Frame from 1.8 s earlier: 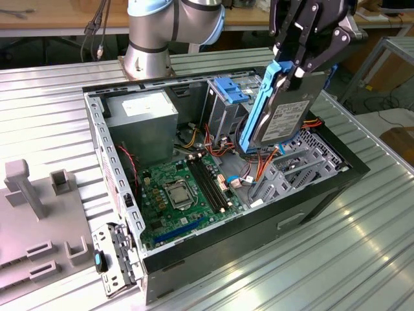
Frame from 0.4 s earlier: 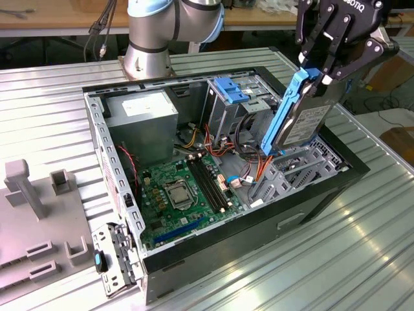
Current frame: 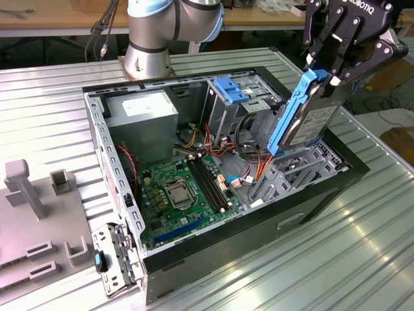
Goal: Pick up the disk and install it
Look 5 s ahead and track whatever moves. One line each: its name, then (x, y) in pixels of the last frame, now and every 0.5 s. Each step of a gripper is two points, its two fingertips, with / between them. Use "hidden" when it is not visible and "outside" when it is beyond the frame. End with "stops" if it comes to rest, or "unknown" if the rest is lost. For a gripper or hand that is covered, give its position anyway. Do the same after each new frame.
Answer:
hard disk in blue caddy: (314, 110) (320, 114) (321, 117) (320, 119) (320, 122) (319, 126) stops
gripper: (314, 81)/(326, 93) (321, 86)/(334, 98) (321, 88)/(334, 100) (320, 91)/(333, 102) (321, 96)/(334, 107) (320, 102)/(332, 113) stops

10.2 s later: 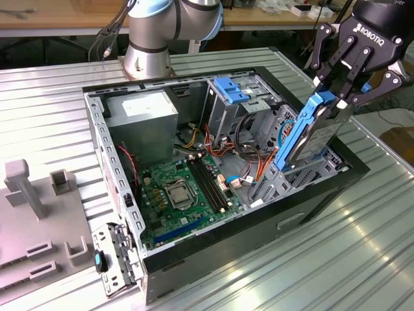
gripper: (318, 102)/(330, 114) (318, 102)/(330, 114) (317, 103)/(330, 115) (316, 104)/(329, 116) (317, 102)/(330, 113) (317, 102)/(330, 114) (316, 104)/(328, 116) (314, 106)/(326, 118) stops

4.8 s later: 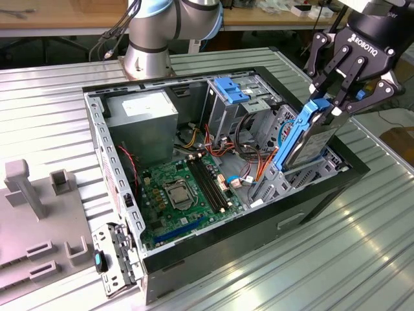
hard disk in blue caddy: (314, 133) (314, 133) (314, 134) (314, 134) (313, 135) (311, 138) (310, 140) (309, 142) (308, 144) (306, 146) (305, 147)
gripper: (313, 109)/(325, 120) (314, 109)/(326, 120) (314, 109)/(326, 121) (314, 110)/(326, 121) (312, 112)/(324, 123) (311, 114)/(323, 125) (309, 117)/(321, 128) (308, 118)/(319, 130) (306, 122)/(317, 133) (305, 124)/(316, 135) (304, 125)/(315, 137)

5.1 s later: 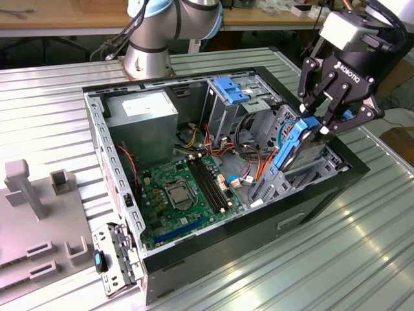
hard disk in blue caddy: (305, 148) (304, 149) (303, 151) (302, 153) (301, 154) (300, 156) (299, 157) (298, 159) (297, 160) (296, 162) (295, 163)
gripper: (303, 126)/(314, 137) (302, 128)/(313, 139) (301, 129)/(312, 141) (300, 131)/(310, 142) (299, 133)/(309, 144) (297, 135)/(307, 147) (296, 137)/(306, 148) (295, 139)/(305, 150) (294, 141)/(304, 152) (292, 143)/(302, 154) (291, 145)/(301, 156)

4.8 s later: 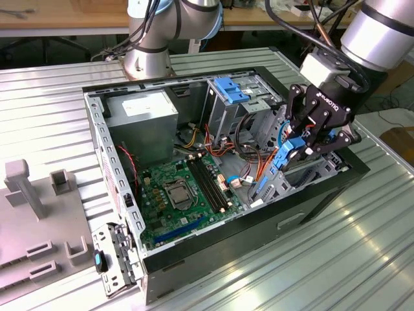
hard disk in blue caddy: (295, 163) (294, 164) (294, 165) (294, 166) (293, 166) (293, 166) (293, 167) (292, 168) (289, 172) stops

